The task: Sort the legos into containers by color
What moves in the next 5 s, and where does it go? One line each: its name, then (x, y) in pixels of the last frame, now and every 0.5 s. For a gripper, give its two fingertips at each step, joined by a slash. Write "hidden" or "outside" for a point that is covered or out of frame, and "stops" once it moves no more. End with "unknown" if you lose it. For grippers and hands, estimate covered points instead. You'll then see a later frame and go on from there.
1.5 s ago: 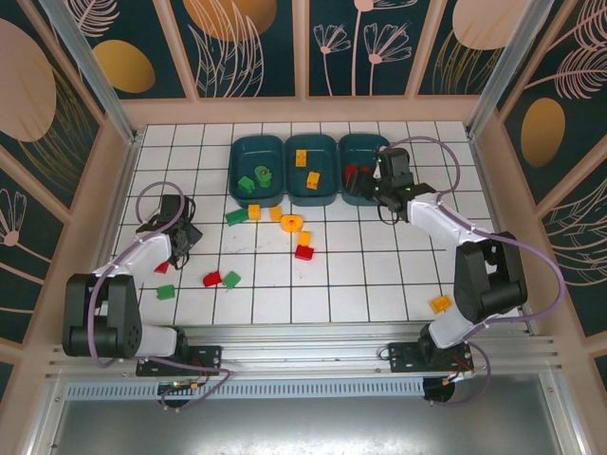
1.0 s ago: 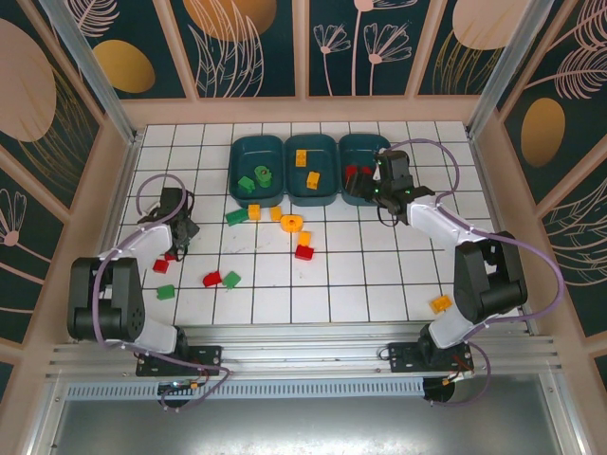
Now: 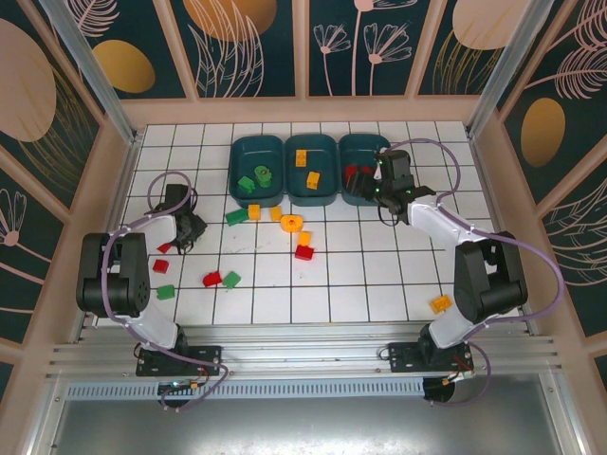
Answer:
yellow square brick: (254, 212) (254, 212) (254, 212) (254, 212) (254, 212) hidden hidden hidden (326, 179) stops
robot's left gripper: (189, 236)/(194, 231) (232, 154)/(238, 150) (243, 165)/(261, 154) (244, 199)/(264, 196) (244, 214)/(261, 212) (249, 211)/(261, 210) (260, 209)/(268, 209) (308, 157)/(316, 157) (312, 159)/(331, 158) (214, 198)/(244, 187) (191, 247)/(219, 231)
robot's right gripper: (353, 183)/(371, 187) (351, 184)/(368, 189) (335, 194)/(356, 197) (331, 205)/(353, 207) (335, 210)/(356, 212) (336, 210)/(357, 212) (337, 210)/(358, 213) (347, 212)/(368, 215) (350, 211)/(371, 214) (296, 232)/(324, 228) (275, 225)/(305, 222)

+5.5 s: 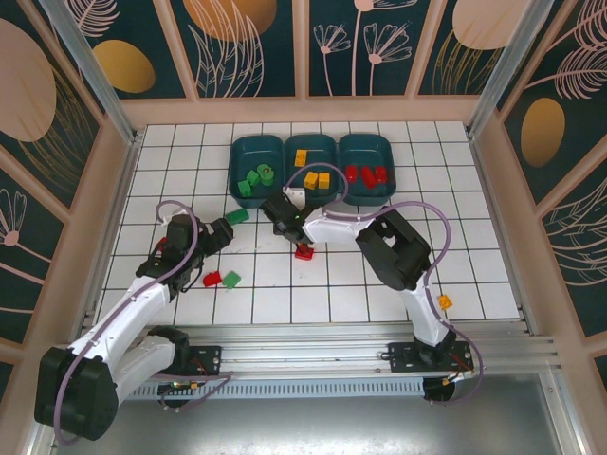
yellow ring piece: hidden hidden hidden hidden hidden (309, 170) (309, 170) hidden (298, 175) stops
yellow square brick: (304, 241) hidden (304, 240) hidden hidden hidden hidden hidden (322, 159) stops
robot's left gripper: (196, 242)/(223, 226) (204, 236)/(230, 222) (221, 233)/(244, 225) (253, 229)/(278, 227) (295, 243)/(314, 247) (304, 236)/(313, 238) (320, 210)/(326, 211) (317, 174)/(323, 174) (304, 164)/(331, 166) (222, 209)/(254, 203) (199, 215)/(232, 204)
robot's right gripper: (284, 221)/(303, 221) (280, 204)/(300, 203) (302, 167)/(321, 167) (310, 169)/(339, 168) (356, 217)/(383, 220) (356, 220)/(382, 224) (357, 219)/(382, 224) (362, 209)/(388, 215) (327, 233)/(356, 232) (294, 252)/(319, 243) (298, 250)/(312, 245)

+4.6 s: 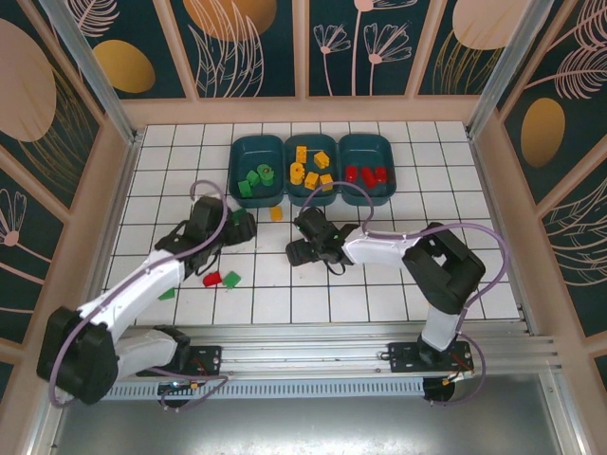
red rectangular brick: hidden hidden hidden hidden (362, 178) hidden hidden hidden hidden (366, 191) (366, 191)
red sloped brick: (212, 279) (212, 279) (212, 279) (212, 279) (213, 279) (213, 278) (214, 278) hidden hidden hidden (363, 182)
robot's left gripper: (216, 228)/(248, 220) (194, 215)/(227, 202) (189, 222)/(219, 204) (201, 257)/(222, 233) (211, 275)/(225, 251) (217, 292)/(222, 266) (215, 286)/(215, 266) (212, 270)/(213, 262) (269, 191)/(272, 185) (362, 162)/(368, 159) (363, 174)/(378, 168)
robot's right gripper: (295, 253)/(317, 244) (298, 249)/(311, 245) (301, 235)/(313, 232) (361, 162)/(374, 165) (357, 160)/(378, 164) (350, 165)/(373, 169) (340, 204)/(363, 206) (347, 203)/(370, 204) (370, 204)/(392, 209) (409, 202)/(430, 215) (415, 206)/(439, 221)

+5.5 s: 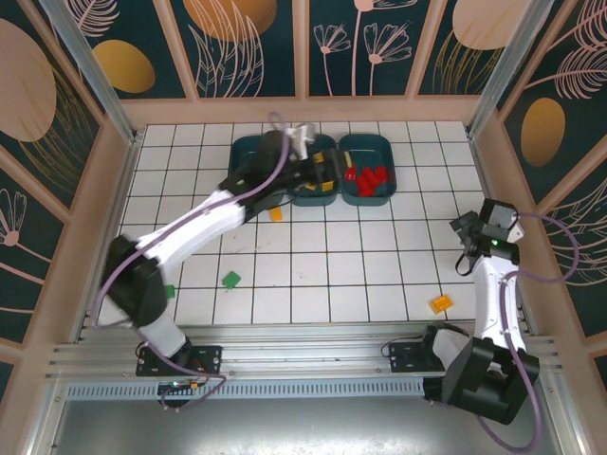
yellow rectangular brick: (440, 304) (440, 304) (440, 304) (430, 302) (408, 287) (405, 292) (402, 295) (399, 293) (392, 274) (344, 198) (309, 164)
robot's left gripper: (328, 166)/(348, 160) (253, 221)/(272, 210) (243, 224)/(263, 213) (243, 225)/(263, 213) (243, 222)/(264, 211) (245, 222)/(265, 211) (244, 223)/(263, 211) (243, 227)/(262, 215) (240, 228)/(259, 215) (221, 236)/(244, 219) (219, 265)/(242, 255)
robot's right gripper: (464, 226)/(482, 256) (453, 260)/(467, 289) (437, 272)/(455, 303) (421, 276)/(436, 304) (399, 253)/(414, 281) (398, 272)/(418, 298) (389, 282)/(410, 305) (394, 284)/(410, 300) (391, 281)/(402, 291) (342, 192)/(354, 199) (305, 148)/(328, 156)

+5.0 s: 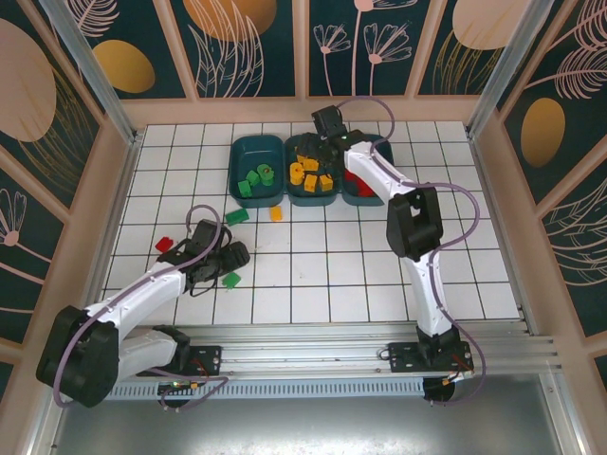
green square brick: (231, 280) (231, 280) (244, 291) (246, 297) (249, 298) hidden (267, 169) stops
robot's left gripper: (219, 265)/(242, 255) (224, 272)/(248, 269) (241, 280)/(261, 280) (242, 290)/(263, 290) (245, 293)/(255, 293) (271, 236)/(280, 235) (264, 160)/(272, 158) (217, 175)/(248, 163) (155, 254)/(170, 228) (150, 242)/(164, 222) (154, 247)/(164, 236)
robot's right gripper: (305, 149)/(328, 157) (314, 169)/(340, 177) (340, 196)/(364, 204) (342, 198)/(365, 206) (342, 200)/(365, 208) (345, 200)/(368, 208) (350, 206)/(372, 214) (346, 208)/(370, 216) (337, 210)/(360, 215) (341, 224)/(364, 229) (344, 226)/(367, 231)

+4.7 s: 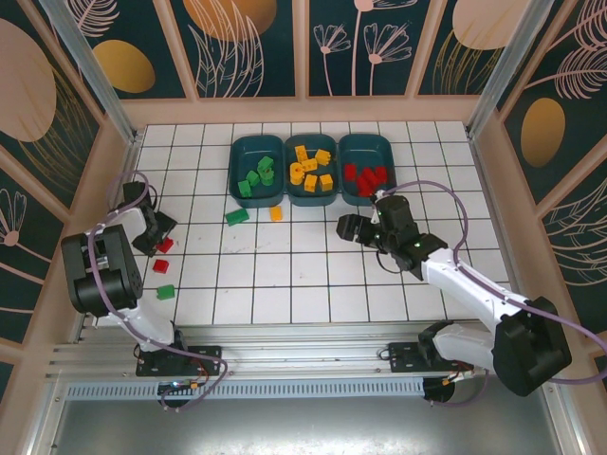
red square brick: (164, 245) (174, 236) (183, 226) (276, 182) (342, 178) (353, 188) stops
red square brick: (161, 266) (161, 266) (161, 266) (161, 266) (161, 266) (161, 266) (161, 266) (161, 266) (162, 265) (164, 262) (215, 231)
robot's left gripper: (153, 247)/(167, 229) (154, 247)/(164, 236) (163, 230)/(171, 221) (266, 165)/(276, 160) (352, 164)/(364, 161) (340, 142)/(363, 137) (155, 218)/(172, 194) (150, 266)/(162, 239) (153, 271)/(161, 252) (155, 268)/(161, 256) (158, 250)/(163, 242)
robot's right gripper: (341, 224)/(365, 229) (343, 226)/(366, 231) (345, 224)/(367, 229) (377, 212)/(398, 223) (387, 218)/(408, 230) (360, 217)/(383, 225) (223, 269)/(250, 252) (226, 268)/(250, 252) (262, 269)/(287, 256) (272, 274)/(297, 263) (278, 268)/(304, 258)

